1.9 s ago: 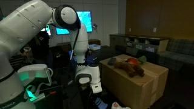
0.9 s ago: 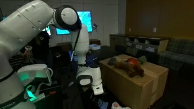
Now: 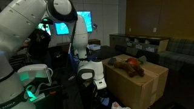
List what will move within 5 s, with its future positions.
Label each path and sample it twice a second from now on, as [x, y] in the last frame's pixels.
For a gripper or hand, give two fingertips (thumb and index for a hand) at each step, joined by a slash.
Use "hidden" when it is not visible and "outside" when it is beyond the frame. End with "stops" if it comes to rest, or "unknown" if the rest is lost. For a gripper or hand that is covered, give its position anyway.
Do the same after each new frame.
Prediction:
blue cloth: [104, 101] [105, 95] [111, 84] [118, 68] [120, 56] [122, 54] [123, 54] [123, 55] [125, 56] [126, 57] [126, 58]
person's hand: [28, 42]/[30, 42] [26, 35]/[28, 35] [26, 26]/[29, 27] [33, 25]/[36, 24] [42, 28]/[45, 28] [48, 30]/[50, 30] [52, 32]/[54, 33] [53, 32]/[55, 33] [52, 32]/[54, 33] [48, 31]/[50, 31] [43, 29]/[46, 29]
gripper: [99, 101]/[101, 98] [101, 95]/[102, 93] [107, 87]/[107, 85] [117, 69]/[116, 68] [120, 56]/[119, 56] [122, 54]/[120, 54] [124, 55]/[122, 55] [123, 56]/[121, 55] [126, 56]/[123, 56] [129, 55]/[121, 55] [127, 54]/[119, 54]

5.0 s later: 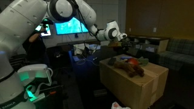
dark grey eraser: [112, 61] [112, 61] [112, 61] [112, 61] [112, 61] [114, 61] [115, 61] [115, 61] [113, 57] [112, 51] [109, 53]
cardboard box: [134, 81] [134, 81] [134, 81] [134, 81] [134, 81] [136, 81] [137, 82] stops
brown plush animal: [130, 69] [130, 69] [130, 69] [130, 69] [130, 69] [132, 69] [133, 69] stops
red plush radish with green leaves: [137, 61] [137, 61] [137, 61] [137, 61] [138, 61] [139, 61] [141, 61] stops
person's hand: [43, 29]/[46, 29] [43, 31]/[45, 32] [43, 34]/[45, 34] [45, 34]/[47, 35] [46, 34]/[49, 35] [46, 34]/[49, 35] [46, 34]/[49, 35] [44, 33]/[47, 34] [41, 27]/[43, 28] [33, 26]/[36, 27] [26, 29]/[28, 30]
gripper: [127, 54]/[119, 54] [122, 53]/[114, 53] [118, 59]/[109, 59] [118, 61]/[109, 61] [119, 62]/[110, 62] [120, 63]/[111, 63] [119, 63]/[114, 63] [118, 63]/[113, 63] [117, 60]/[112, 60] [115, 54]/[110, 53] [112, 56]/[107, 54]

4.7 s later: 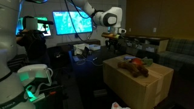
dark grey eraser: [112, 49] [107, 55] [101, 70] [98, 85] [100, 96] [102, 103] [104, 103] stops
person's hand: [30, 27]/[33, 27] [25, 31]/[27, 31] [29, 39]/[32, 41] [32, 45]/[34, 47] [33, 50]/[35, 51] [33, 51]/[35, 52] [32, 50]/[34, 51] [30, 46]/[32, 47] [31, 43]/[33, 45] [34, 45]/[36, 46] [36, 47]/[39, 48]
gripper: [115, 53]/[110, 52] [110, 59]/[105, 56] [103, 73]/[99, 69] [99, 87]/[97, 82] [99, 99]/[98, 94] [102, 107]/[101, 102] [105, 108]/[105, 103] [106, 108]/[105, 101] [105, 102]/[104, 94] [102, 92]/[100, 85] [99, 92]/[97, 85]

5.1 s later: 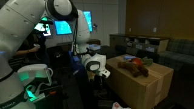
dark grey eraser: [100, 93] [100, 93] [100, 93] [100, 93] [100, 93] [100, 92] [99, 87] [101, 74] [106, 61] [111, 54] [113, 57]
person's hand: [36, 48]/[39, 49] [36, 49]/[39, 50] [37, 50]/[39, 50] [37, 50]/[39, 51] [36, 48]/[38, 49] [34, 43]/[36, 44] [33, 34]/[35, 35] [33, 30]/[36, 30] [42, 29]/[45, 29] [50, 30]/[53, 31] [53, 33]/[55, 34]
gripper: [99, 92]/[97, 85] [99, 94]/[97, 87] [100, 96]/[97, 89] [100, 97]/[98, 90] [101, 96]/[99, 92] [101, 95]/[99, 91] [100, 91]/[98, 86] [103, 78]/[100, 74] [110, 63]/[106, 60] [114, 55]/[109, 54] [117, 59]/[112, 58]

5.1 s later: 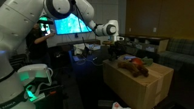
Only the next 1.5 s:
person's hand: [53, 33]/[55, 34] [51, 31]/[53, 32] outside [23, 21]/[26, 22]
gripper: [117, 59]/[113, 58] [119, 61]/[113, 60] [122, 57]/[114, 55] [124, 52]/[116, 49]

